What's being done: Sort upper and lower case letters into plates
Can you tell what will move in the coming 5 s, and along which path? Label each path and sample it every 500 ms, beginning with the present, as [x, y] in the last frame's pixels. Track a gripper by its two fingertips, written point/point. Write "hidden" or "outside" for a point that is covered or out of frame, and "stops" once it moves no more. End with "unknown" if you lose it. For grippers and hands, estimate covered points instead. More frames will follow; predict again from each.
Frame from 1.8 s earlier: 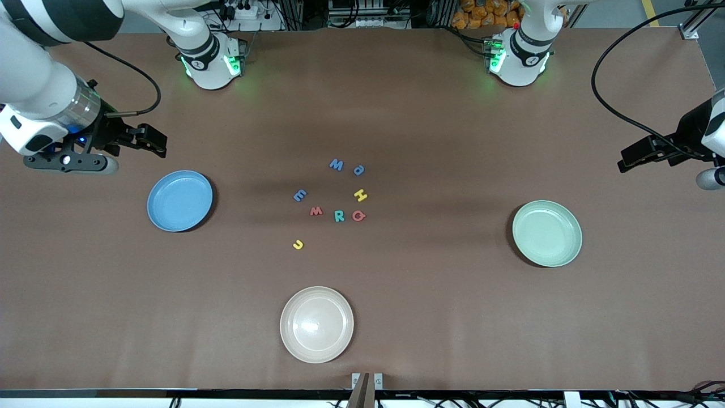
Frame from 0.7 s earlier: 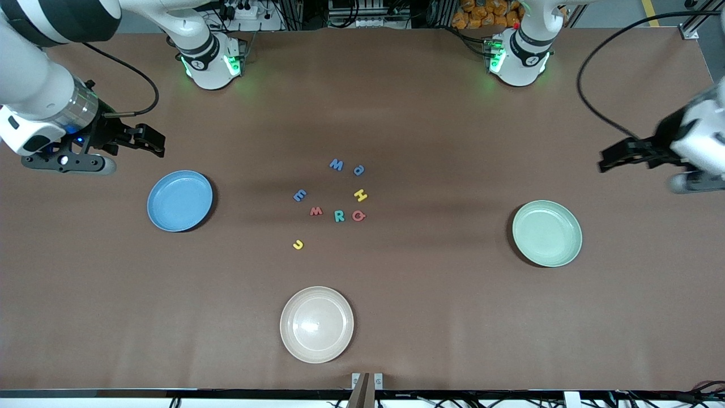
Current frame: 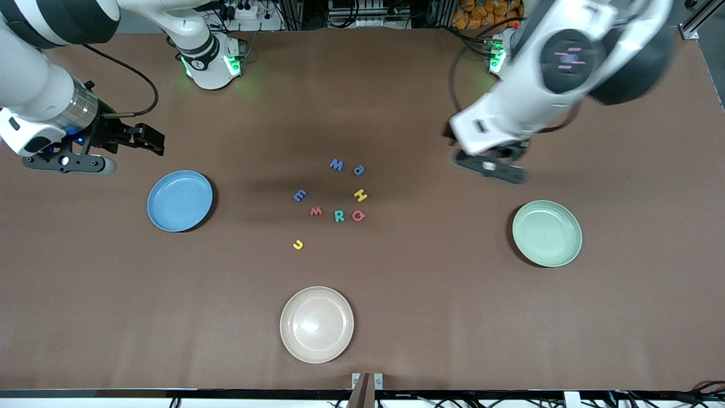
robot's left gripper: [456, 144]/[496, 157] [378, 143]/[413, 157] [358, 167]/[392, 169] [356, 188]/[386, 180] [355, 195]/[381, 182] [349, 201]/[373, 185] [344, 200]/[366, 183] [348, 201]/[370, 184] stops
robot's right gripper: [119, 150]/[161, 151] [119, 147]/[161, 149] [138, 166]/[178, 167] [183, 202]/[218, 202] [200, 212]/[234, 212] [218, 213]/[250, 216] [241, 223]/[270, 232] [265, 223]/[289, 240] [275, 229]/[297, 247] [283, 229]/[304, 247] [288, 231]/[306, 246]

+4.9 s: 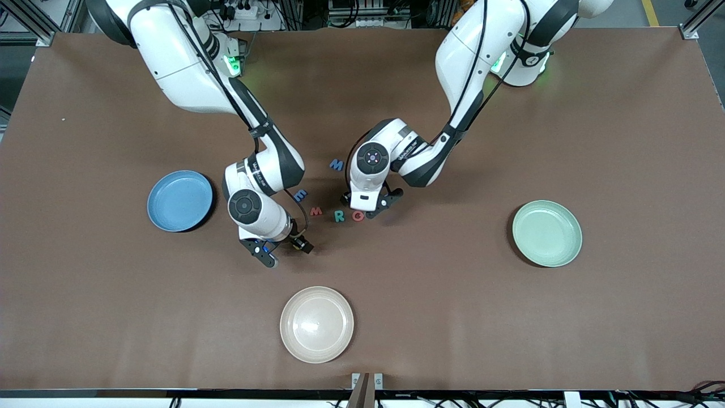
small yellow letter u: hidden hidden hidden hidden hidden [228, 216] [182, 203] [181, 200] hidden hidden hidden
robot's left gripper: [350, 200]/[372, 184] [353, 198]/[365, 189] [355, 196]/[363, 190] [367, 195]/[376, 189] [418, 202]/[428, 196] [504, 222]/[517, 218] [553, 224]/[565, 222] [557, 227]/[568, 225] [547, 230]/[577, 227] [534, 228]/[566, 225] [492, 216]/[524, 213]
robot's right gripper: [288, 230]/[307, 246] [290, 234]/[303, 245] [292, 236]/[299, 242] [293, 236]/[299, 241] [282, 227]/[289, 232] [225, 214]/[232, 217] [171, 202]/[179, 203] [168, 198]/[187, 200] [173, 204]/[201, 207] [195, 205]/[224, 209] [199, 204]/[228, 209]

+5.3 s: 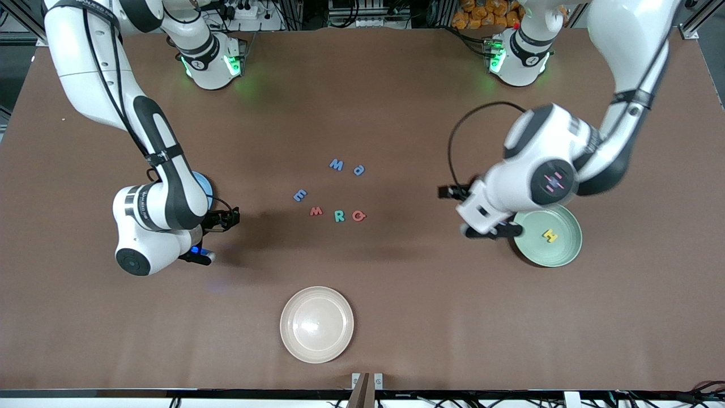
robot's left gripper: [447, 196]/[481, 195] [390, 184]/[424, 178] [365, 203]/[393, 190] [353, 214]/[379, 198] [356, 229]/[379, 213] [349, 227]/[373, 211] stops
robot's right gripper: [208, 203]/[236, 209] [209, 203]/[237, 210] [216, 202]/[244, 210] [216, 202]/[244, 211] [217, 202]/[245, 212] [222, 201]/[249, 211] [222, 201]/[250, 211] [222, 201]/[250, 212] [222, 201]/[250, 212] [234, 201]/[262, 210] [254, 202]/[281, 213]

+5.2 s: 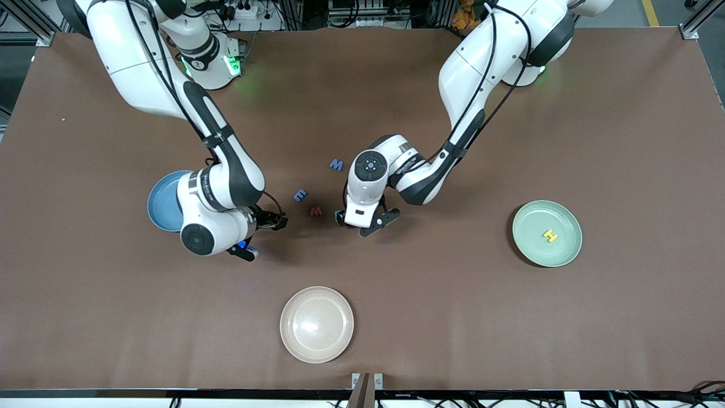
robot's left gripper: [347, 222]/[368, 210] [347, 222]/[366, 211] [349, 221]/[362, 214] [349, 221]/[360, 215] [352, 220]/[362, 214] [360, 219]/[369, 214] [393, 226]/[403, 220] [464, 228]/[475, 224] [542, 227]/[554, 226] [543, 228]/[556, 227] [535, 230]/[565, 228]
robot's right gripper: [257, 203]/[283, 214] [273, 196]/[297, 208] [280, 193]/[304, 206] [285, 191]/[306, 203] [290, 191]/[307, 201] [296, 195]/[303, 199] [296, 193]/[302, 197] [289, 190]/[296, 194] [264, 192]/[272, 196] [209, 193]/[218, 195] [174, 194]/[184, 196]

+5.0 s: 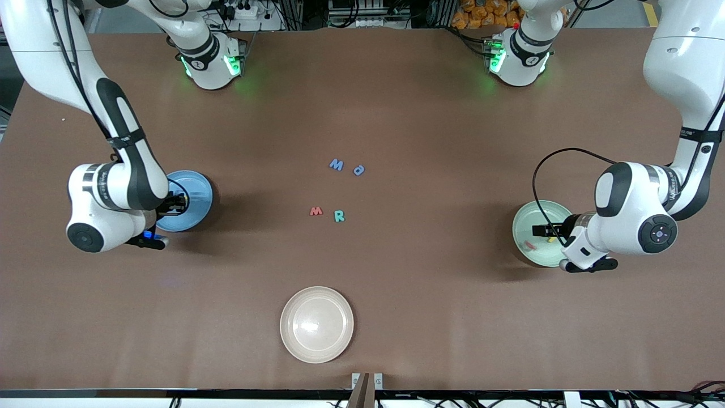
robot's left gripper: [536, 230]/[564, 227] [518, 229]/[549, 230] [469, 216]/[502, 218] [400, 183]/[434, 189] [347, 161]/[380, 163] [327, 152]/[357, 155] [314, 154]/[342, 160] [315, 160]/[343, 166] [316, 160]/[344, 164] stops
robot's right gripper: [173, 194]/[183, 196] [173, 193]/[200, 198] [194, 194]/[221, 199] [202, 195]/[229, 200] [202, 195]/[229, 200] [202, 195]/[229, 200] [202, 195]/[229, 200] [209, 197]/[235, 203] [225, 195]/[251, 204] stops

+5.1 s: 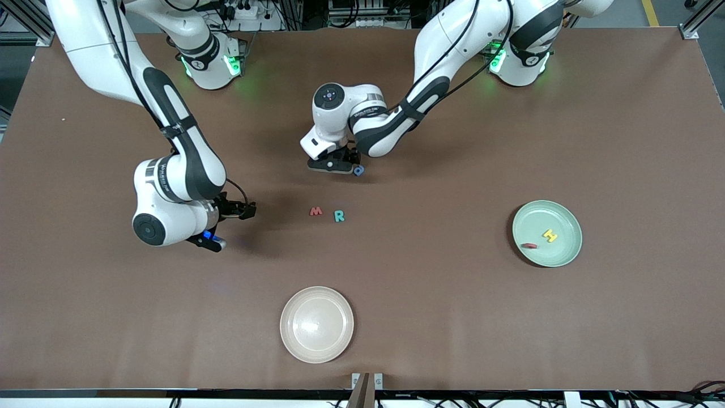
robot's left gripper: [321, 163]/[348, 165] [323, 164]/[350, 167] [323, 164]/[349, 166] [324, 162]/[342, 164] [326, 163]/[337, 164] [326, 163]/[337, 164] [326, 166]/[337, 166] [324, 166]/[335, 165] [343, 182]/[355, 180] [409, 222]/[421, 218] [473, 238]/[486, 235]
robot's right gripper: [227, 195]/[253, 204] [227, 195]/[253, 204] [227, 195]/[253, 204] [227, 195]/[253, 204] [227, 195]/[253, 204] [227, 195]/[253, 205] [240, 199]/[268, 207] [248, 201]/[275, 209] [259, 202]/[285, 211] [292, 199]/[319, 208] [296, 204]/[321, 211]

